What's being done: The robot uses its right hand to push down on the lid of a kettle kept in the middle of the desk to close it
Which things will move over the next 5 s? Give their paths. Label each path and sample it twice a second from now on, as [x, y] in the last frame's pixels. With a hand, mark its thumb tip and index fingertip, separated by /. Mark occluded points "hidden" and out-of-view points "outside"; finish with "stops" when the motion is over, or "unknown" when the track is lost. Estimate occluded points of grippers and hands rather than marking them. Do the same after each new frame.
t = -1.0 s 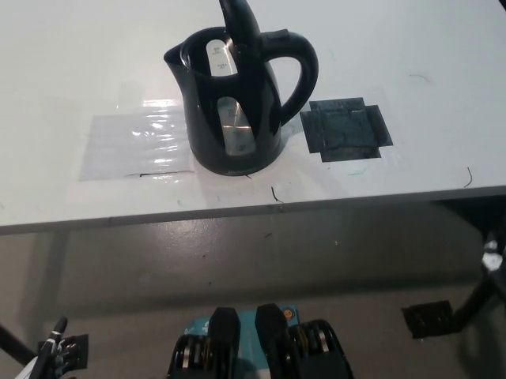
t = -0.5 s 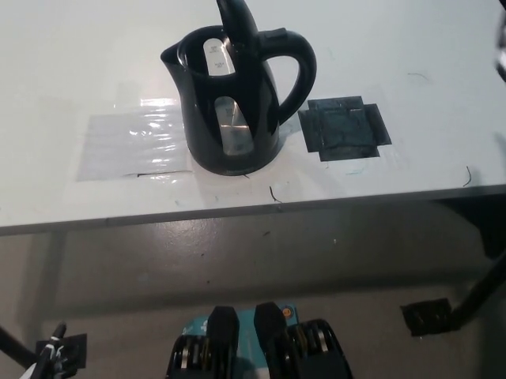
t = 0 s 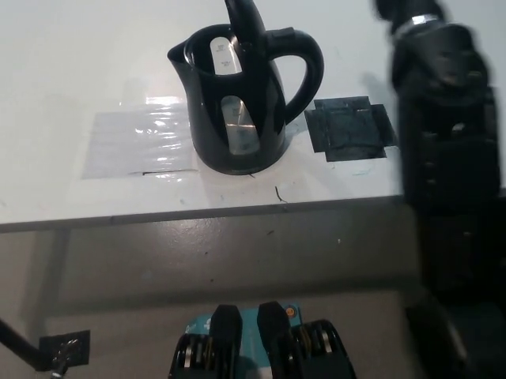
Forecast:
black kettle lid: [240, 17] [240, 17] [240, 17] [240, 17] [236, 17] [211, 46] [211, 47] [217, 47] stops
left robot hand: [66, 353]/[70, 377] [74, 370]/[77, 377] outside outside outside outside [132, 370]/[126, 377] [130, 371]/[126, 377] [126, 371]/[122, 377] [112, 369]/[108, 377] [95, 363]/[96, 377]
right robot hand: outside outside [234, 0]/[265, 0] outside outside [158, 20]/[191, 0] [150, 22]/[182, 0] [156, 0]/[198, 0] [287, 0]/[330, 0] [416, 159]/[455, 102] [440, 305]/[471, 256]

